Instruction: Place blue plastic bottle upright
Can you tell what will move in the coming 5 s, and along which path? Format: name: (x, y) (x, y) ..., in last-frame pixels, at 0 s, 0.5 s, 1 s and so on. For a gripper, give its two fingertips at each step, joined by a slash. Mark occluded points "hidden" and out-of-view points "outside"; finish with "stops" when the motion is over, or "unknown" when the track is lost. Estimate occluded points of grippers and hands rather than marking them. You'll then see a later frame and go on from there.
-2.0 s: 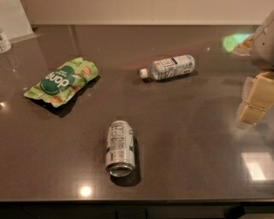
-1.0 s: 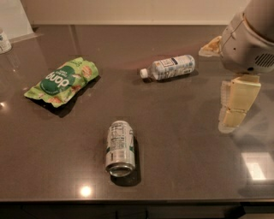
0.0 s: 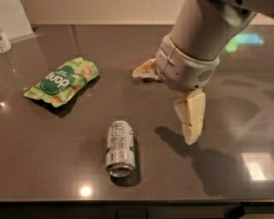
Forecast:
silver and green soda can: (120, 148) (120, 148) (120, 148) (120, 148) (120, 148) (120, 148) (120, 148) (120, 148) (118, 147) (112, 141) (102, 124)
robot gripper: (133, 75)/(190, 143) (112, 89)/(181, 147) (94, 106)/(173, 151) (85, 115)/(166, 147) (76, 124)/(158, 143) (76, 127)/(158, 141) (81, 134)/(161, 143) (97, 140)/(144, 146) (100, 141)/(136, 145) (95, 133)/(129, 139) (85, 113)/(119, 122)

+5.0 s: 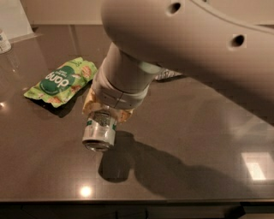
silver and green soda can: (102, 124) (94, 104) (91, 93) (95, 87) (100, 79) (105, 78) (108, 80) (110, 88) (108, 90) (109, 91) (108, 93)
robot gripper: (85, 113)/(119, 122) (76, 91)/(114, 103) (73, 78)/(110, 92) (76, 73)/(113, 84) (80, 67)/(115, 76) (85, 67)/(118, 73) (89, 71)/(119, 72) (89, 81)/(118, 76) (86, 86)/(116, 77) (87, 85)/(117, 76) (88, 88)/(116, 76)

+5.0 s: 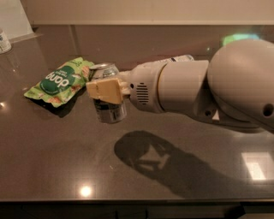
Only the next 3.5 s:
silver and green soda can: (108, 93) (113, 93) (119, 92) (122, 100) (124, 107) (122, 113) (122, 117) (122, 119)
robot gripper: (88, 88)/(116, 76) (94, 89)/(121, 76) (101, 91)/(125, 77) (106, 98)/(130, 85) (107, 105)/(131, 92) (106, 111)/(131, 97) (106, 116)/(131, 101) (92, 129)/(147, 98)

